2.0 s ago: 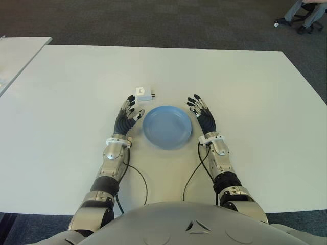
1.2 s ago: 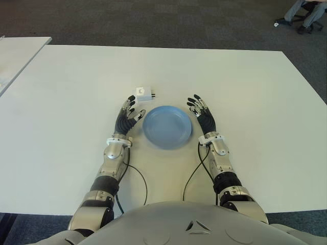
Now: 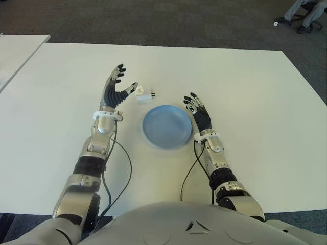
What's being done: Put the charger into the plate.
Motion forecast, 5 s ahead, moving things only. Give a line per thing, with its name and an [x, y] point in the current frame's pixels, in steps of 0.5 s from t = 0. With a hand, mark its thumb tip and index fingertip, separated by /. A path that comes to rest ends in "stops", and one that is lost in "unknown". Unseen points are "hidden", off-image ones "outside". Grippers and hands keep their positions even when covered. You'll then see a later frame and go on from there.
left robot hand: [136, 83]/[123, 64] [144, 67]/[130, 46] [159, 69]/[147, 44] [159, 86]/[155, 60] [156, 99]/[158, 75] [146, 103]/[147, 80] [145, 104]/[143, 83] [144, 105]/[139, 86] [145, 105]/[138, 86] [144, 105]/[139, 86] [144, 105]/[142, 85]
right robot hand: [188, 106]/[191, 93] [187, 106]/[191, 92] [185, 106]/[189, 92] [186, 105]/[190, 92] [189, 105]/[193, 92] [195, 107]/[200, 94] [203, 109]/[209, 96] [207, 109]/[213, 96] stops

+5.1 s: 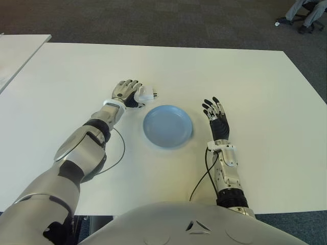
left robot hand: [145, 105]/[142, 85] [141, 104]/[143, 85] [123, 104]/[131, 88] [106, 107]/[115, 91] [106, 110]/[116, 94] [109, 110]/[120, 95] [118, 108]/[127, 89] [132, 104]/[138, 80] [145, 106]/[150, 82] [151, 109]/[155, 86] [152, 111]/[157, 90]
right robot hand: [208, 110]/[213, 97] [206, 111]/[211, 99] [205, 112]/[211, 99] [205, 112]/[210, 100] [205, 112]/[210, 100] [204, 111]/[209, 99] [203, 111]/[208, 99] stops

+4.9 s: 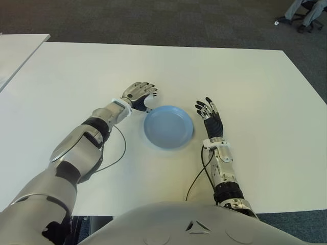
white charger: [146, 93] [146, 95] [145, 95] [140, 98] [128, 103] [121, 107] [120, 108] [121, 110] stops
left robot hand: [152, 111]/[157, 89] [153, 111]/[156, 91] [152, 111]/[155, 92] [146, 113]/[149, 95] [132, 120]/[138, 100] [124, 126]/[131, 104] [123, 125]/[131, 103] [124, 121]/[133, 97] [126, 113]/[134, 88] [128, 107]/[134, 82] [129, 105]/[134, 79]

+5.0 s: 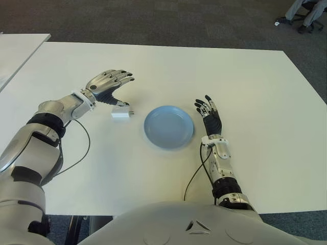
white charger: [121, 111] [121, 111] [121, 111] [121, 111] [120, 112] [119, 113] [119, 113] [118, 114] [115, 115] [114, 116] [112, 117]
left robot hand: [129, 105]/[134, 79] [128, 109]/[132, 87] [130, 114]/[132, 94] [129, 119]/[131, 100] [128, 124]/[131, 104] [128, 127]/[130, 105] [128, 128]/[130, 105] [127, 128]/[128, 105] [126, 129]/[125, 106] [126, 129]/[120, 108] [125, 129]/[116, 109]

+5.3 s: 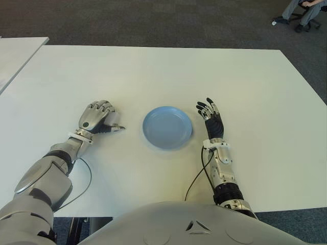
white charger: [111, 117] [111, 117] [111, 117] [112, 117] [120, 110] [140, 96] [161, 89] [175, 97] [178, 107] [172, 119] [164, 131]
left robot hand: [125, 129]/[114, 110] [125, 129]/[114, 111] [125, 129]/[114, 111] [125, 128]/[114, 110] [133, 121]/[124, 102] [153, 109]/[146, 87] [176, 105]/[168, 79] [188, 113]/[182, 87] [189, 123]/[184, 99] [187, 122]/[185, 97] [186, 117]/[188, 90]
right robot hand: [202, 111]/[207, 98] [202, 111]/[207, 98] [202, 111]/[207, 98] [202, 111]/[207, 98] [202, 110]/[207, 98] [201, 109]/[205, 97] [200, 108]/[204, 95] [199, 107]/[204, 95] [199, 107]/[204, 94] stops

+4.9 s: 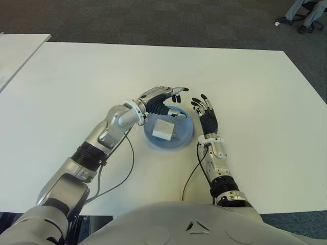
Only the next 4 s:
left robot hand: [186, 117]/[188, 89] [184, 114]/[185, 89] [179, 105]/[179, 78] [164, 90]/[157, 59] [132, 91]/[117, 71] [134, 106]/[122, 91] [136, 106]/[125, 91] [138, 107]/[129, 93] [140, 108]/[131, 94]

